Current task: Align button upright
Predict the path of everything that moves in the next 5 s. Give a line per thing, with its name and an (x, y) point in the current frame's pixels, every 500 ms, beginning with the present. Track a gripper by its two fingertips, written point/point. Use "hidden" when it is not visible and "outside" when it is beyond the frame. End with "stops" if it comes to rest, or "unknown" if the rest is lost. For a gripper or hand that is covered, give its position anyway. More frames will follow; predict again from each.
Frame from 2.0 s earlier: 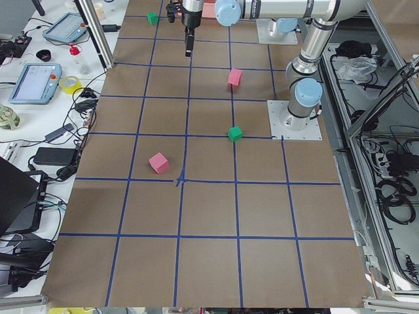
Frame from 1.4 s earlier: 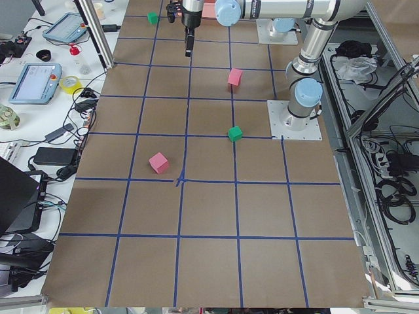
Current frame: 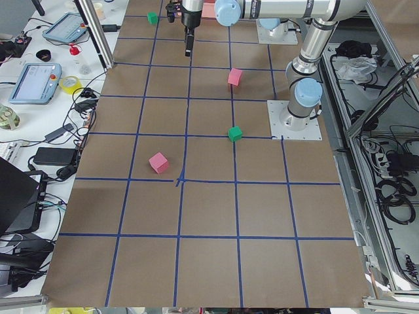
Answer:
robot's right gripper: outside outside (195, 3)/outside (196, 5)/outside (196, 5)/outside (197, 6)/outside (197, 7)/outside (198, 7)/(199, 2) (198, 5)/(198, 2) outside outside

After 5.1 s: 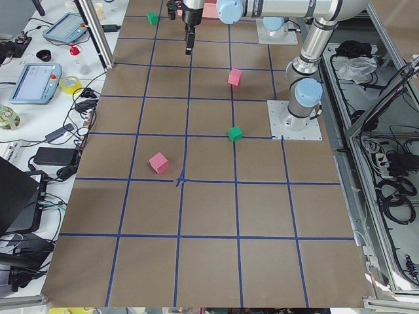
yellow-capped push button: hidden hidden hidden (188, 54) (190, 61) (192, 66) stops
robot's right gripper: outside (186, 8)/(186, 4) (185, 37)/(186, 33) (184, 58)/(185, 55) (186, 66)/(187, 63) (189, 68)/(189, 64) (190, 69)/(190, 65) (190, 68)/(190, 64) (189, 66)/(189, 58) (187, 43)/(188, 34) (195, 3)/outside

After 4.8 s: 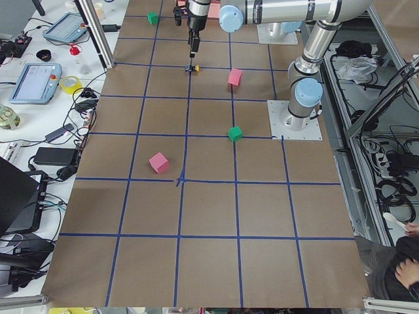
yellow-capped push button: (192, 68) (192, 68) (192, 68) (192, 68) (192, 68) (192, 68) (192, 69) (191, 68) (189, 64) (188, 61) (187, 58)
robot's left gripper: (192, 59)/(190, 46) (189, 59)/(189, 47) (192, 63)/(193, 51) (199, 68)/(199, 56) (202, 72)/(200, 61) (199, 74)/(198, 63) (198, 75)/(197, 66) (197, 74)/(197, 69) (196, 72)/(196, 67) (191, 65)/(191, 60) (185, 59)/(183, 54)
robot's right gripper: (191, 19)/(192, 11) outside stops

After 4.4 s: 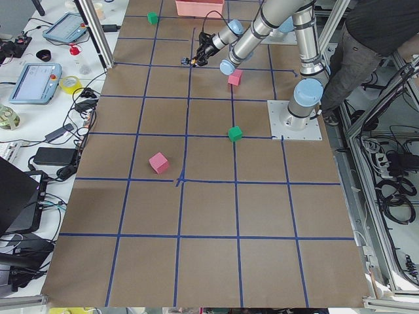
yellow-capped push button: (188, 61) (187, 58) (186, 55) (185, 52) (186, 56) (187, 58) (188, 60) stops
robot's left gripper: (193, 67)/(193, 62) (186, 60)/(184, 55) (187, 56)/(184, 51) (192, 52)/(186, 48) (192, 51)/(185, 51) (193, 53)/(187, 54) (194, 54)/(188, 55) (196, 52)/(182, 55) (186, 43)/(170, 43) (185, 31)/(167, 27) (192, 38)/(179, 28)

